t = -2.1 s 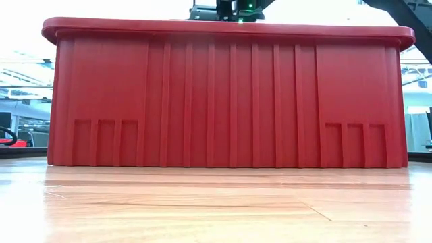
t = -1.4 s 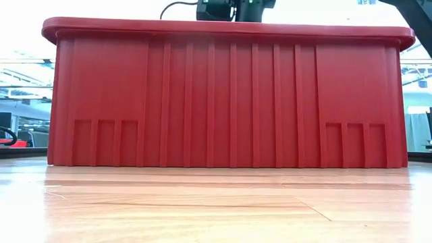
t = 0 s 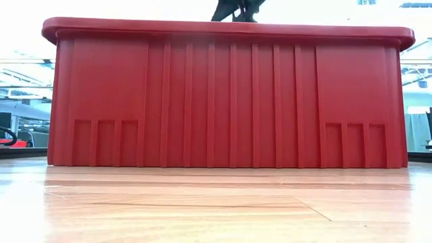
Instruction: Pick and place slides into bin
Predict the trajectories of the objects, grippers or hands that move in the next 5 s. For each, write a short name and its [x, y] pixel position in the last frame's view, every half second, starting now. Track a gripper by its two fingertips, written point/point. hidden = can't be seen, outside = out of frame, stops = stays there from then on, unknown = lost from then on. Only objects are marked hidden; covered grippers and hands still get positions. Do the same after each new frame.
left gripper: outside outside outside outside outside outside outside outside [45, 5]/[49, 5] [39, 7]/[45, 6] [56, 14]/[62, 13]
right gripper: [211, 28]/[252, 34] outside outside outside outside outside outside outside outside [375, 10]/[379, 14] [372, 20]/[376, 23]

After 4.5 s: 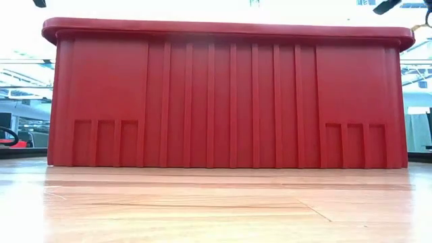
left gripper: [39, 7]/[45, 6] [56, 14]/[62, 13] [65, 19]/[70, 14] [75, 7]/[74, 24] [83, 2]/[80, 30] [89, 7]/[86, 32] [91, 12]/[89, 33] stops
right gripper: [375, 10]/[379, 14] [372, 20]/[376, 23] [367, 24]/[371, 28] [352, 14]/[365, 23] [342, 11]/[360, 15] [339, 19]/[357, 4] [343, 8]/[373, 0] stops

